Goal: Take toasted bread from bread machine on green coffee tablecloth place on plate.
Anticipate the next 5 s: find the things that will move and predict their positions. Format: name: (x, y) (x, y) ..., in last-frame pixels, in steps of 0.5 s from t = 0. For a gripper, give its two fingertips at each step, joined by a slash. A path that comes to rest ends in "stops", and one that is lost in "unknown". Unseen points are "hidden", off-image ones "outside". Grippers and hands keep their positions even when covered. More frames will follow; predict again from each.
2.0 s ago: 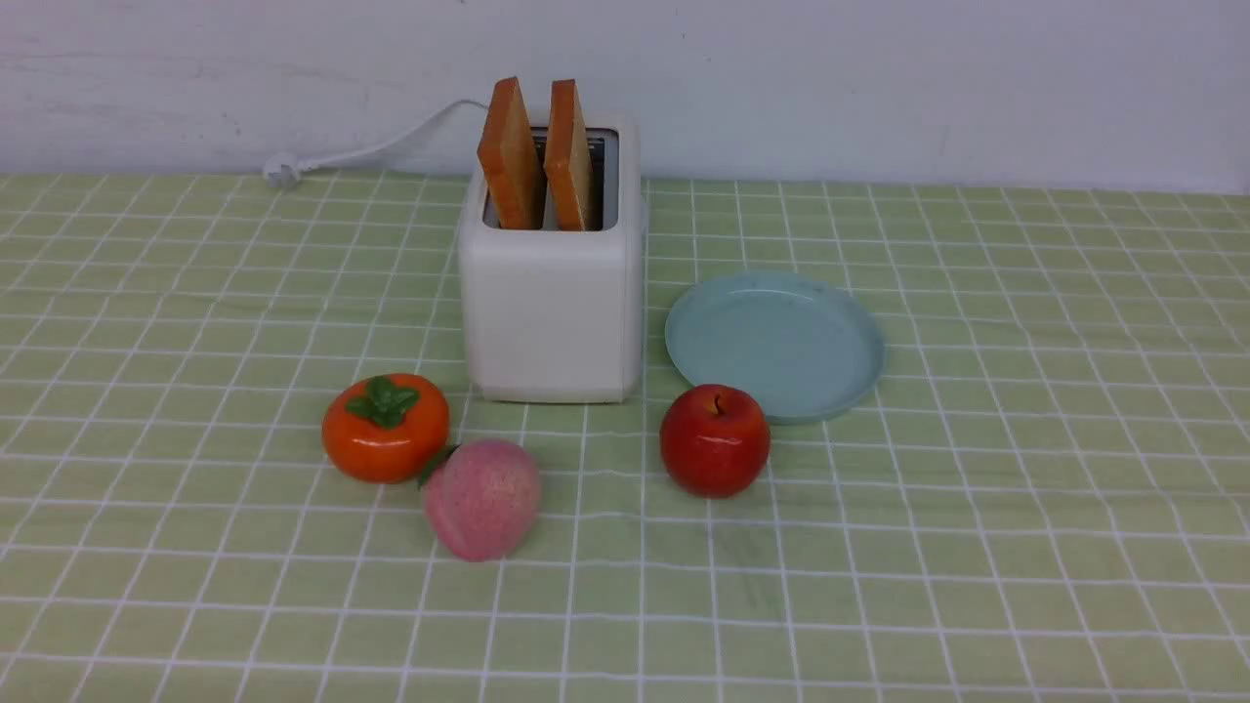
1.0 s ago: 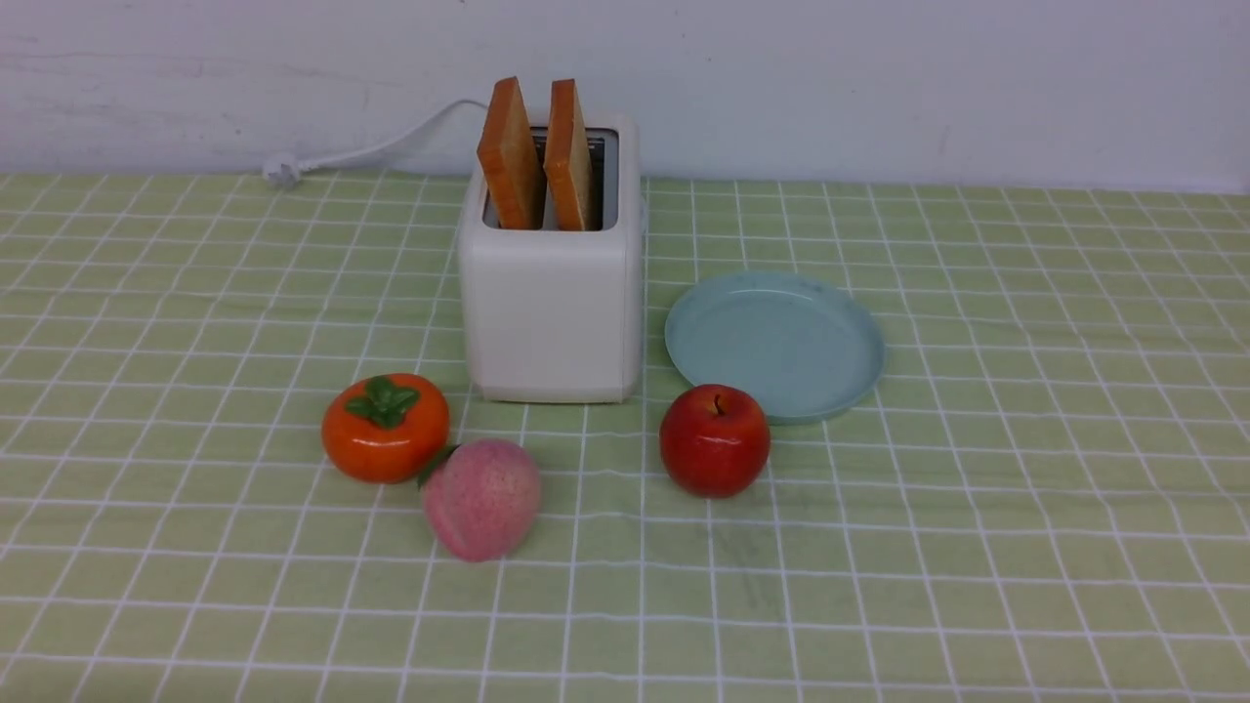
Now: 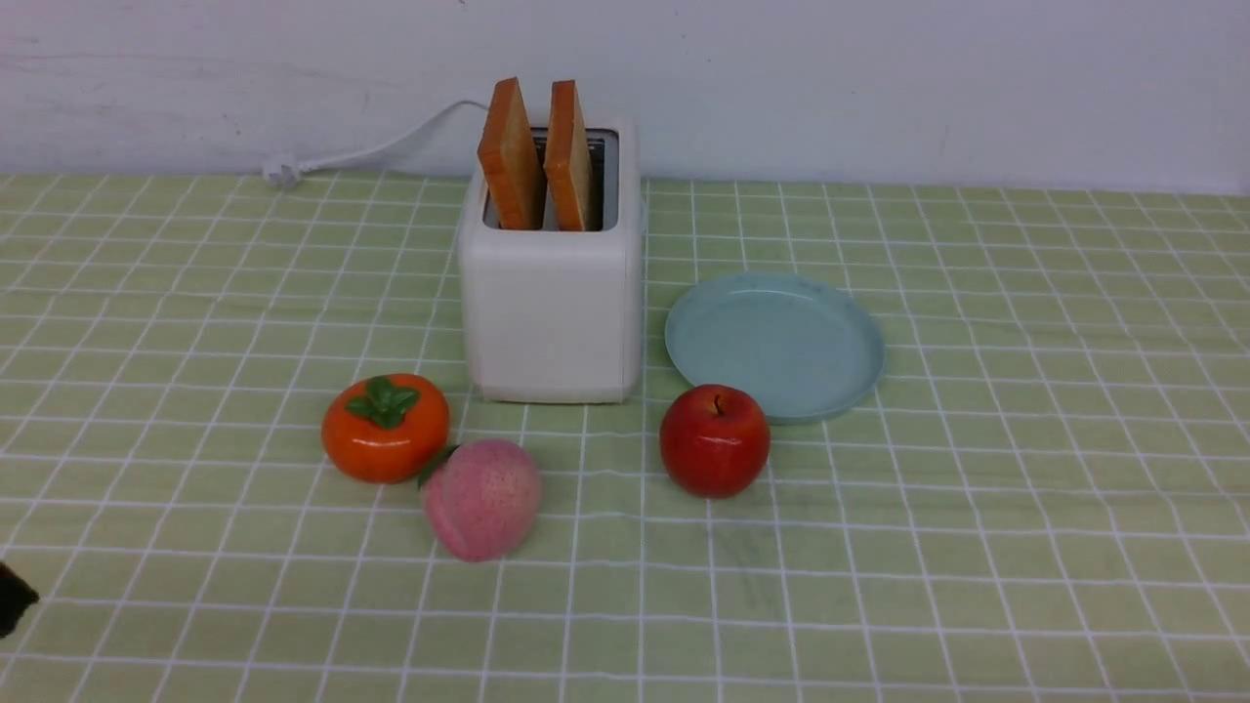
robot's left gripper: outside (166, 403)/(166, 403) (420, 188)/(421, 188) (457, 150)/(525, 150) (505, 141)/(560, 140) (498, 139)/(551, 137) (484, 149)/(537, 148) (504, 151)/(519, 152) (510, 134)/(510, 134) (501, 106)/(507, 106) (487, 104)/(548, 99)
robot's right gripper: outside outside outside outside outside outside outside (1234, 489)/(1237, 484) (1225, 503)/(1229, 496) stops

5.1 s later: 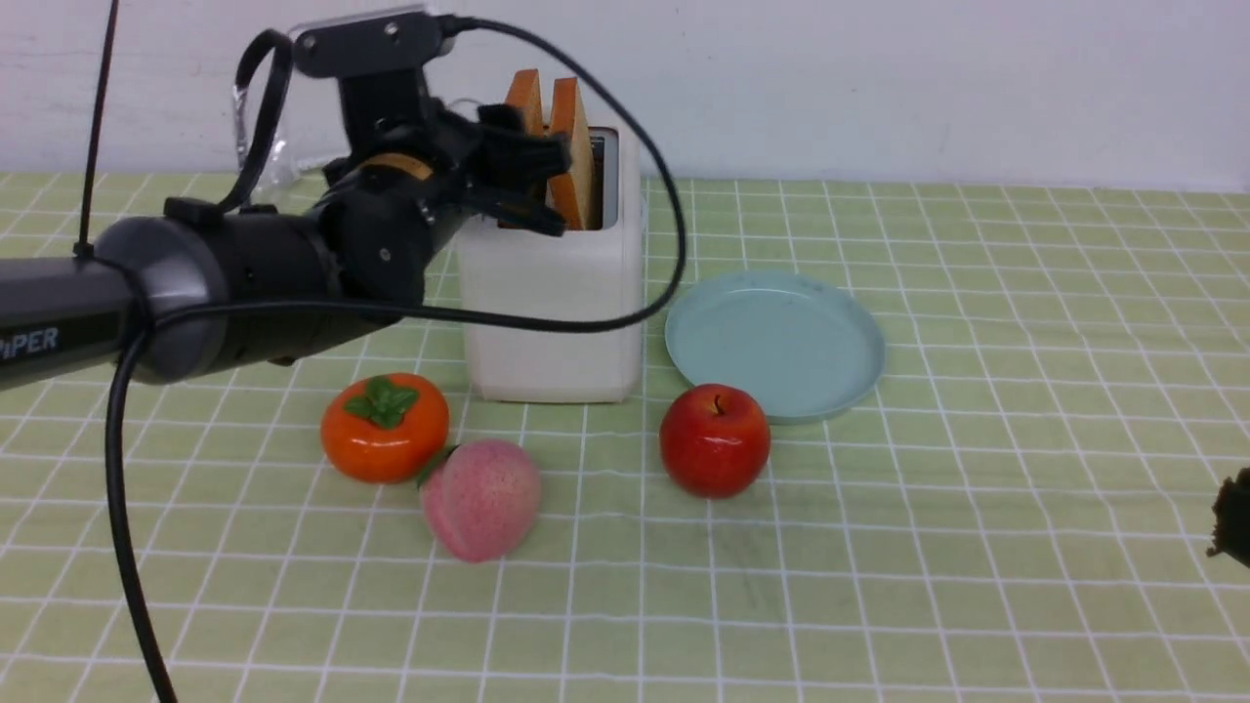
toasted bread slice: (520, 158) (518, 158) (518, 157) (547, 163) (693, 209) (840, 254) (838, 291) (800, 336) (793, 359) stops
robot's left gripper: (471, 127)/(526, 120) (491, 131)/(544, 127) (504, 148)/(551, 144) (516, 139)/(530, 139) outside (853, 210)/(867, 222) (844, 264)/(854, 276) (839, 298)/(845, 311) (813, 313)/(831, 346) (762, 285)/(807, 340) (738, 291)/(788, 342)
robot's right gripper: (1222, 509)/(1227, 501) (1215, 523)/(1221, 513) (1212, 529)/(1218, 518) (1212, 528)/(1219, 516) (1223, 510)/(1225, 507) outside outside outside outside stops

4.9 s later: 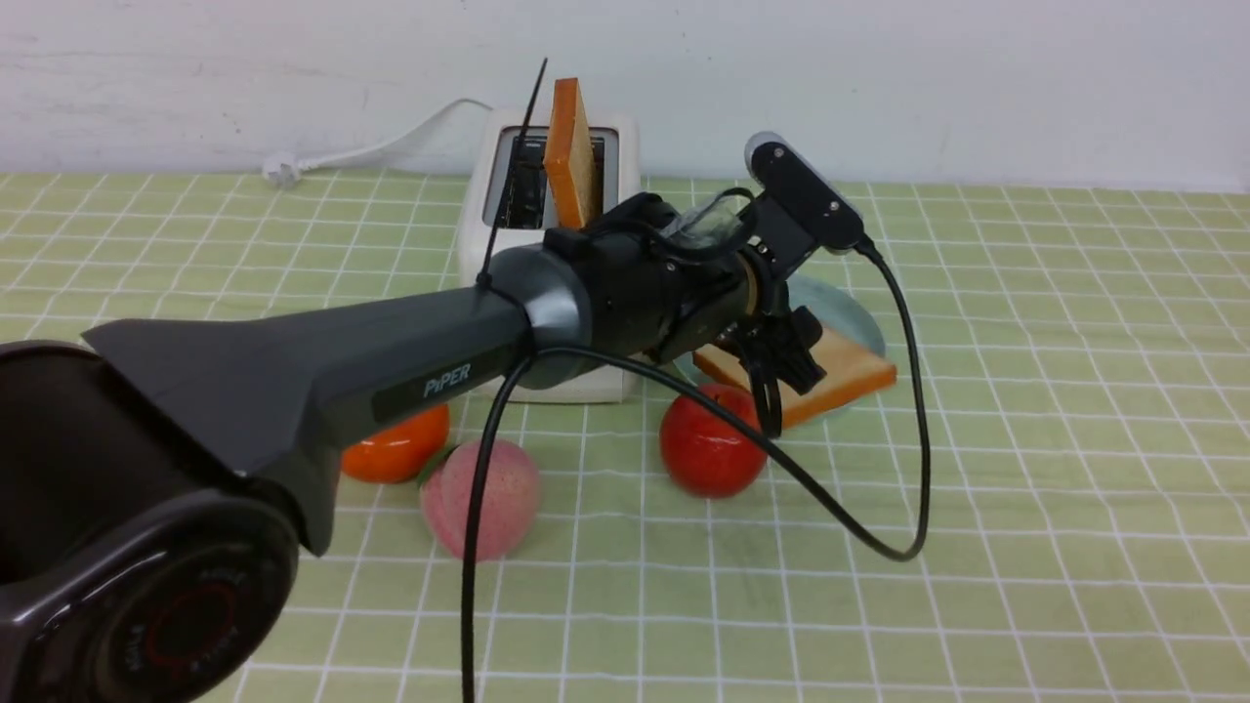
toasted bread slice: (568, 162) (568, 162) (568, 162) (568, 162) (568, 162) (568, 162) (568, 161) (568, 160) (646, 4) (838, 222) (767, 248)
robot's left gripper: (743, 283)/(793, 335) (804, 273)/(814, 280) (654, 250)/(654, 250) (338, 495)/(338, 495) (305, 511)/(305, 511) (109, 362)/(109, 362) (108, 362)/(108, 362) (108, 362)/(108, 362) (110, 367)/(110, 367) (246, 455)/(246, 456) (279, 500)/(280, 501)
robot's right gripper: outside outside (1128, 471)/(1133, 470) (724, 273)/(730, 271) (538, 145)/(609, 135) (530, 155)/(600, 141) (540, 150)/(591, 139) (555, 152)/(573, 148) outside (846, 175)/(862, 177) (801, 196)/(812, 204)

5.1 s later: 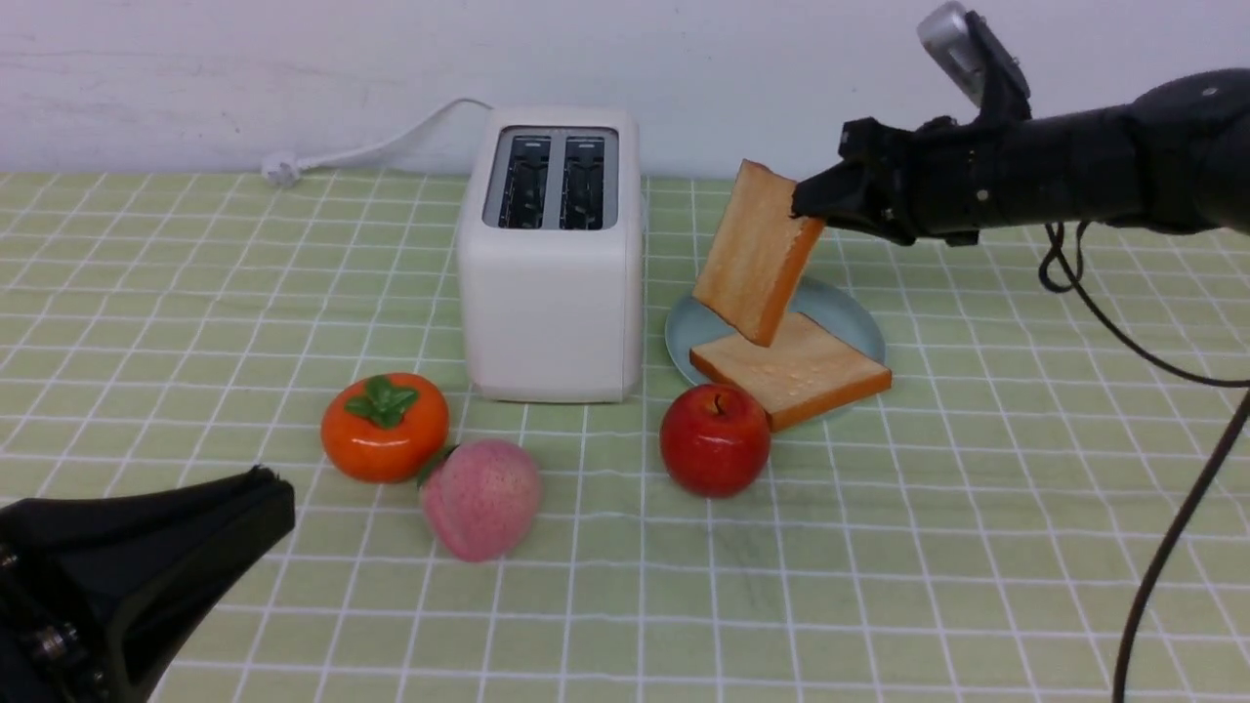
toasted bread slice: (758, 252) (754, 287) (778, 305) (787, 326) stops
robot's left gripper: (279, 500)/(280, 501) (278, 502)/(279, 503) (273, 496)/(274, 497) (266, 474)/(266, 474) (5, 577)/(5, 577) (10, 688)/(10, 688) outside outside outside outside outside
robot's right gripper: (798, 199)/(809, 207) (789, 242)/(799, 251) (836, 235)/(886, 258) (1120, 188)/(1133, 189) outside outside outside outside outside stops

